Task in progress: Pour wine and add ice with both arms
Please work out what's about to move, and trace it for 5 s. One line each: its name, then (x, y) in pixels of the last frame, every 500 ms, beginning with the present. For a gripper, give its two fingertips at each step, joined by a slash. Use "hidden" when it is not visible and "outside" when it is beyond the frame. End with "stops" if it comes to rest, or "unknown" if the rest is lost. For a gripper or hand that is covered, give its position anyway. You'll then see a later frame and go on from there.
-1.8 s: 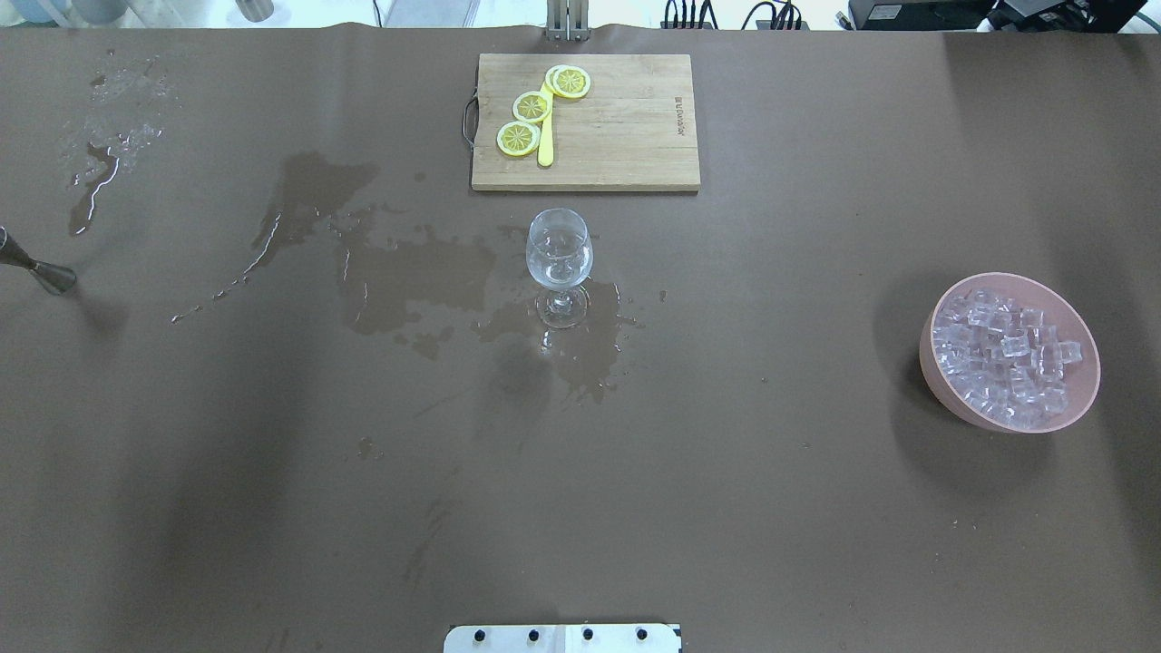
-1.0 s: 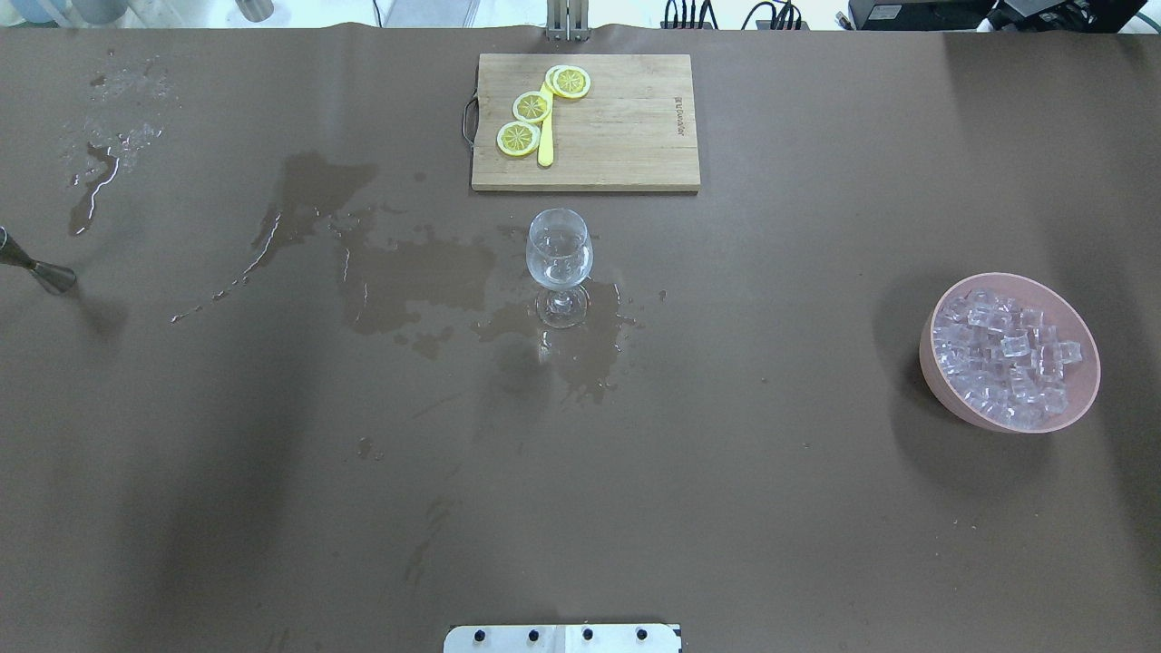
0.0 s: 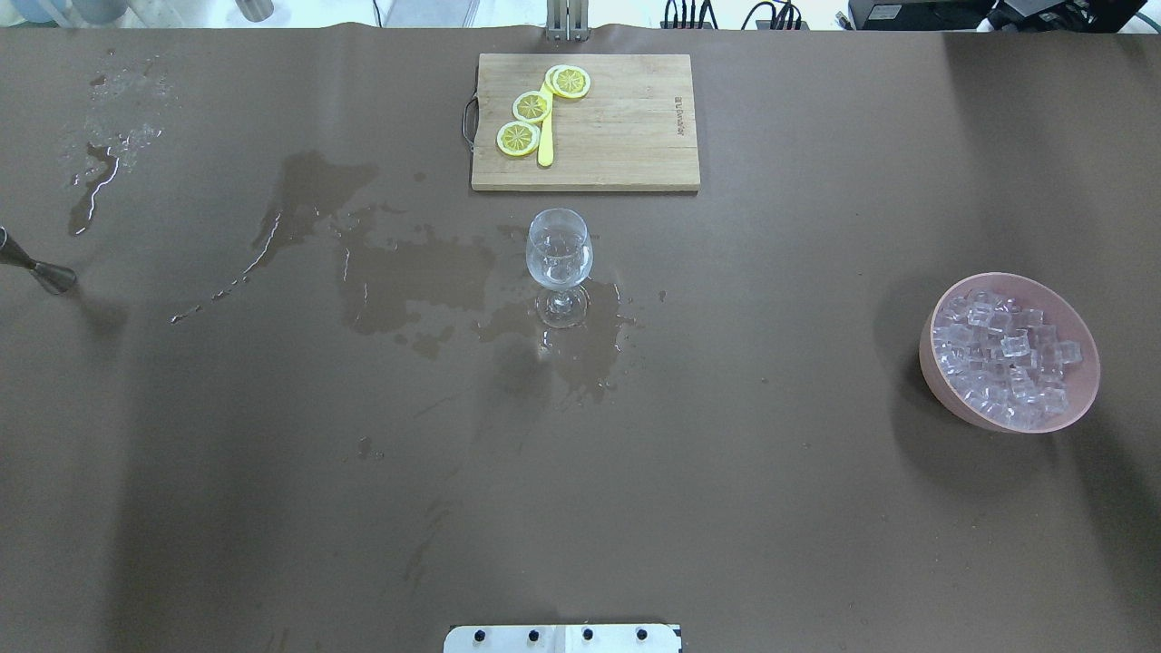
robot's left gripper: outside outside outside outside outside outside/(1, 296) outside/(8, 278) outside/(40, 284) (26, 258)/(82, 270) stops
robot's right gripper: outside (1103, 253)/outside (1031, 274)/(1106, 281) (1009, 298)/(1077, 303) (1000, 313)/(1068, 318) (990, 328)/(1055, 333) (984, 337)/(1044, 342) (985, 338)/(1037, 343) (981, 343)/(1031, 349) (990, 353)/(1034, 358) (997, 358)/(1032, 362)

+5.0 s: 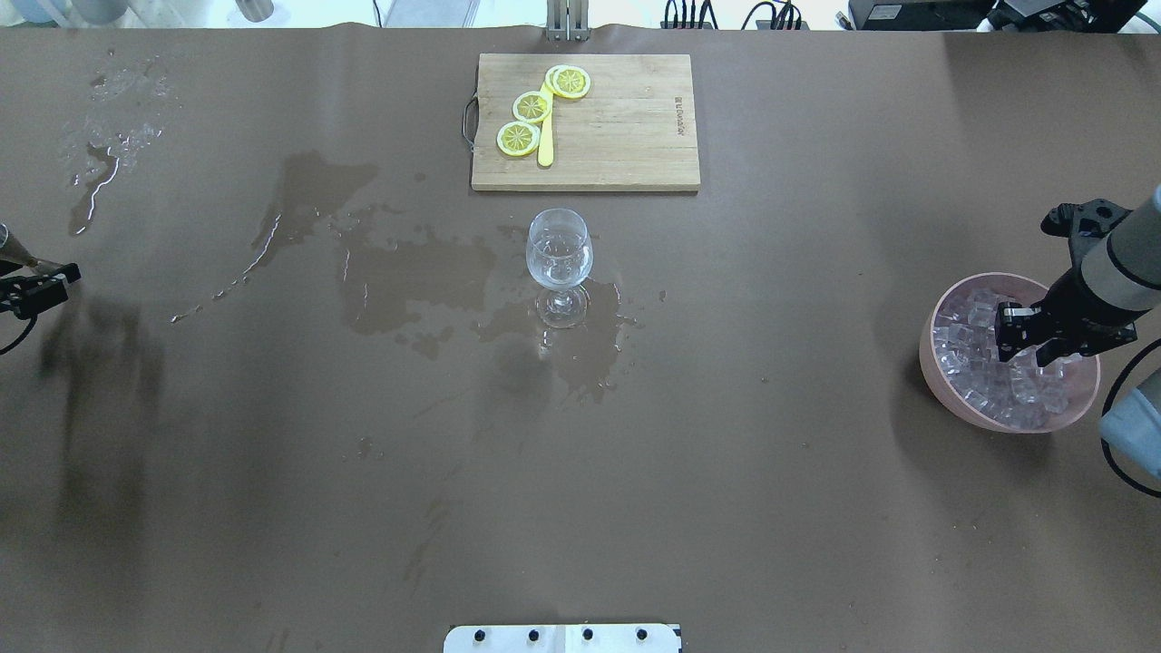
steel jigger: (25, 258) (26, 257) (30, 256) (31, 254) (31, 254) (31, 254) (31, 254) (28, 250) (26, 246) (38, 233) (66, 205)
clear ice cube: (1016, 346) (1016, 347) (1020, 349) (1020, 348) (1029, 331) (1043, 314) (1058, 299) (1062, 296) stops
robot's left gripper: (24, 259)/(79, 270) (24, 263)/(75, 273) (32, 258)/(78, 267) (28, 248)/(74, 257) (19, 243)/(65, 251) (20, 241)/(64, 247) (22, 241)/(61, 247) (33, 242)/(55, 245) (40, 241)/(54, 243) (48, 234)/(62, 235) (85, 202)/(98, 204)
robot's right gripper: (997, 358)/(1032, 362) (997, 358)/(1031, 362) (999, 355)/(1031, 358) (1001, 352)/(1022, 354) (1007, 333)/(1028, 335) (1020, 314)/(1042, 316) (1036, 300)/(1058, 301) (1039, 294)/(1062, 296) stops

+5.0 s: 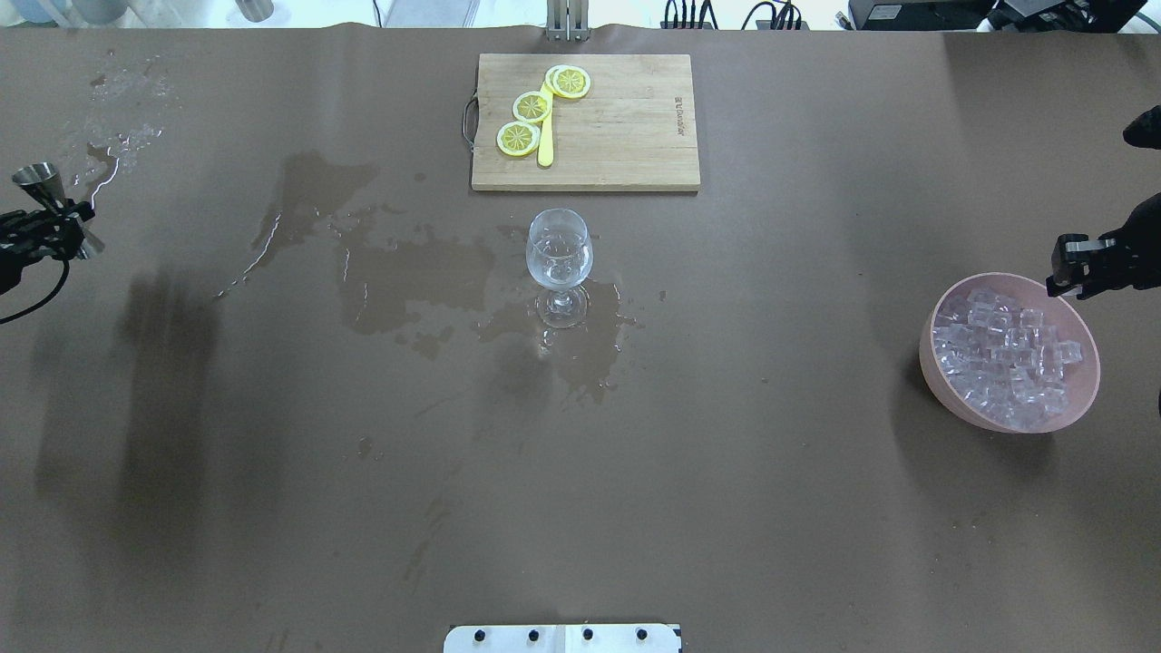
steel jigger: (60, 210) (126, 150) (194, 103) (285, 98) (363, 115) (424, 140) (464, 162) (472, 173) (480, 183) (494, 196) (505, 204)
clear ice cube: (1068, 292) (1072, 291) (1078, 286) (1081, 278) (1071, 259) (1047, 235) (1009, 210) (957, 186) (907, 172) (859, 177) (820, 181)
robot's left gripper: (80, 206)/(92, 209) (147, 146)/(160, 148) (216, 95)/(229, 97) (313, 95)/(325, 98) (386, 108)/(399, 115) (439, 125)/(452, 137) (478, 139)/(489, 154) (484, 146)/(493, 163) (485, 153)/(492, 170) (505, 178)/(510, 194) (514, 181)/(518, 197)
robot's right gripper: (1044, 293)/(1068, 294) (1046, 292)/(1069, 294) (1055, 285)/(1078, 288) (1059, 277)/(1081, 280) (1052, 262)/(1074, 265) (1023, 233)/(1046, 236) (993, 213)/(1017, 216) (940, 188)/(964, 191) (885, 174)/(908, 178) (834, 187)/(858, 192) (797, 185)/(821, 190)

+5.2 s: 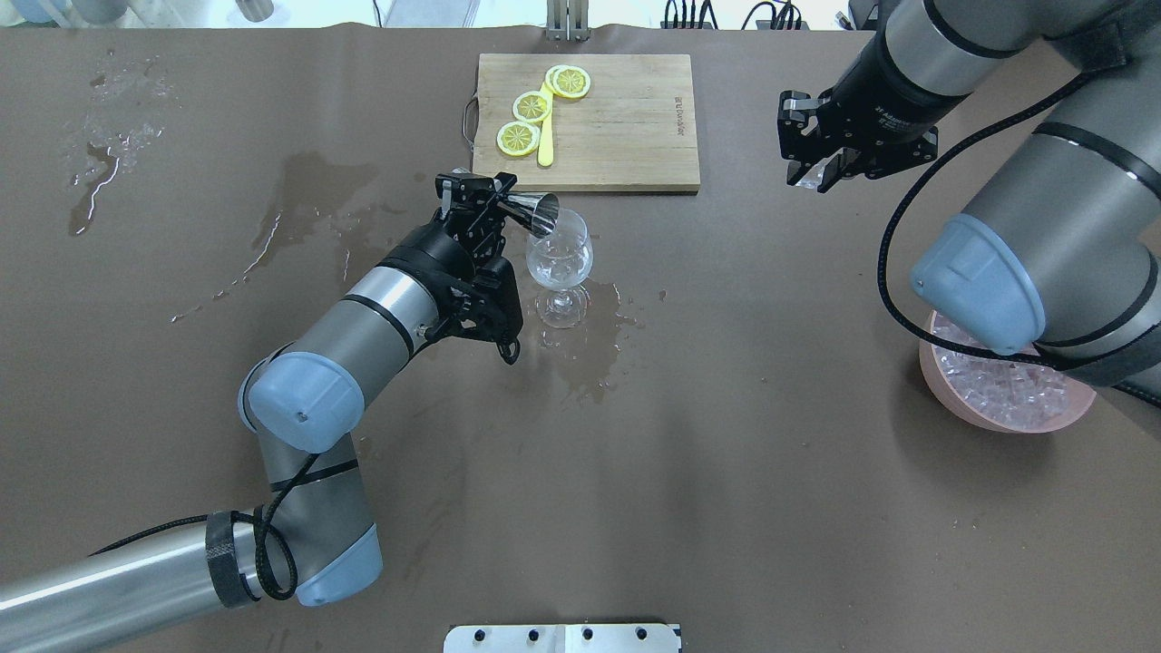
steel jigger: (504, 203) (500, 198) (497, 194) (497, 202) (496, 220) (434, 198) (330, 167) (207, 150) (77, 148) (35, 161) (25, 174)
clear ice cube: (809, 180) (794, 176) (780, 170) (767, 163) (745, 150) (710, 135) (662, 131) (621, 155) (584, 184) (553, 190) (553, 192)
robot's left gripper: (513, 178)/(515, 193) (506, 171)/(507, 186) (508, 169)/(506, 183) (523, 181)/(522, 196) (511, 200)/(519, 216) (441, 171)/(455, 185) (335, 134)/(350, 147) (230, 133)/(246, 141) (87, 136)/(104, 142) (46, 149)/(62, 154) (37, 163)/(53, 167)
robot's right gripper: (789, 185)/(813, 191) (774, 184)/(799, 189) (761, 179)/(786, 185) (750, 173)/(775, 178) (730, 161)/(754, 166) (702, 144)/(726, 149) (646, 145)/(670, 150) (610, 171)/(634, 175) (575, 198)/(598, 200) (547, 203)/(570, 204) (547, 204)/(570, 206)

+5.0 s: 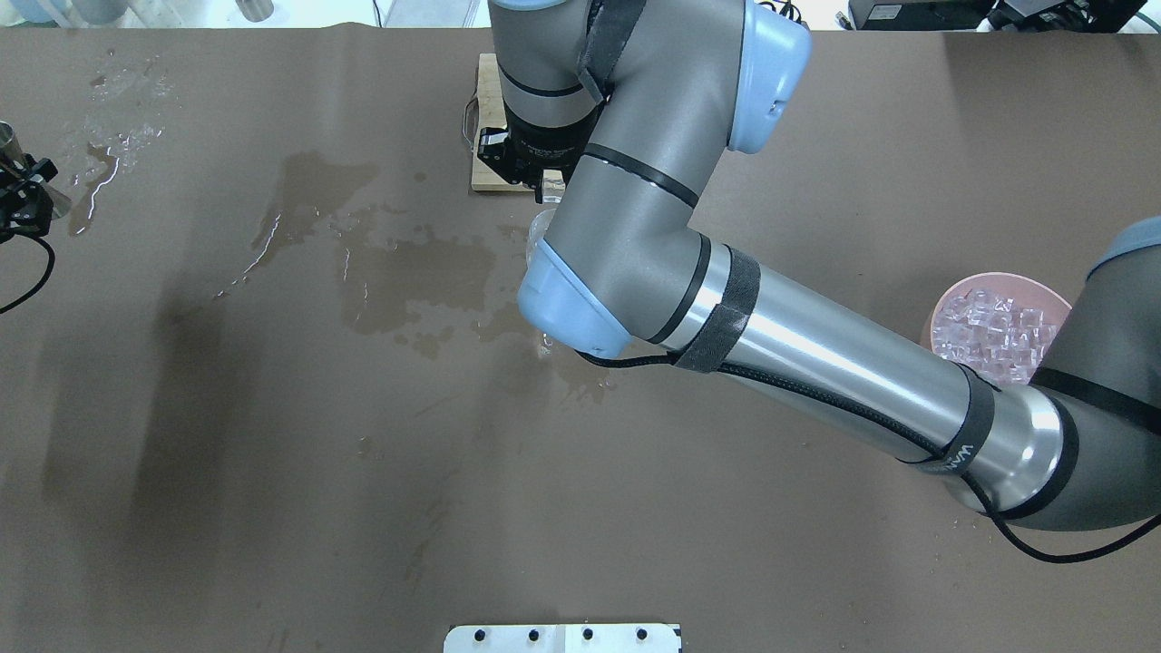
steel jigger: (25, 172) (19, 190) (29, 203) (42, 215) (51, 223) (58, 228) (66, 233) (69, 234) (71, 234) (78, 231) (77, 240)
clear ice cube: (553, 192) hidden hidden (561, 256) stops
robot's left gripper: (38, 161)/(54, 165) (31, 179)/(46, 183) (41, 193)/(56, 197) (58, 205)/(73, 208) (67, 213)/(82, 216) (72, 220)/(87, 224) (76, 223)/(91, 226) (80, 224)/(95, 227) (82, 224)/(96, 228) (88, 220)/(104, 225) (83, 217)/(115, 225)
robot's right gripper: (546, 204)/(569, 206) (537, 205)/(581, 209) (550, 171)/(617, 179) (703, 112)/(788, 122) (947, 116)/(1030, 108) (1130, 152)/outside outside outside stops

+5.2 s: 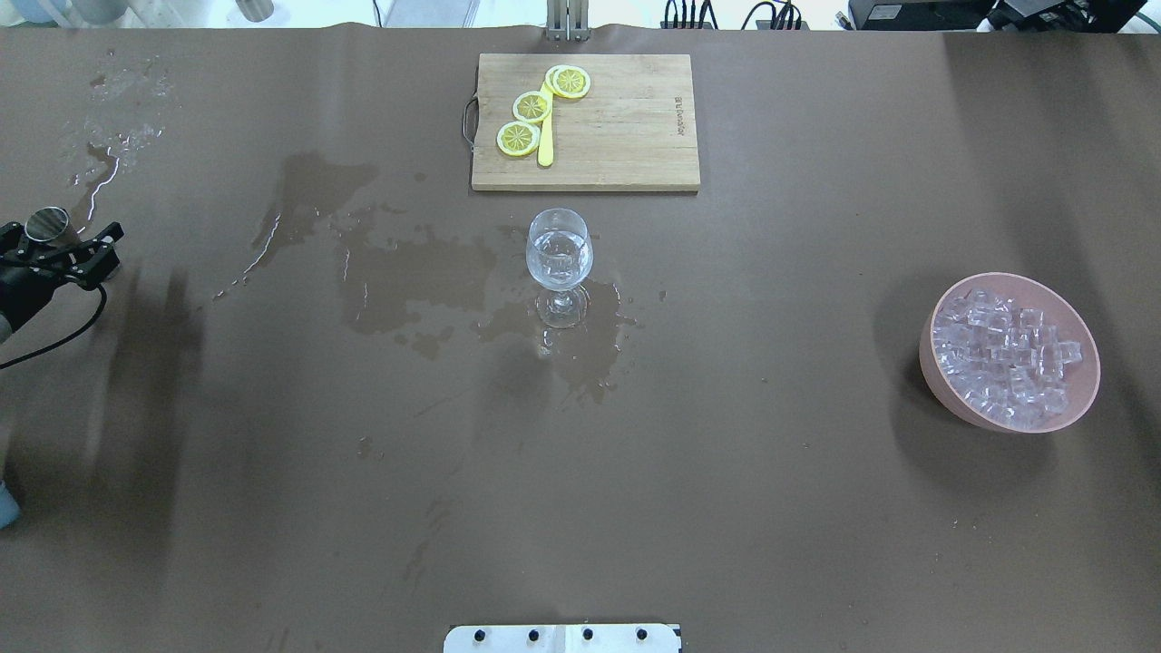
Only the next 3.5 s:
robot's left gripper: (74, 215)/(120, 227) (52, 218)/(116, 235) (5, 255)/(70, 273) outside/(12, 310) outside outside outside outside

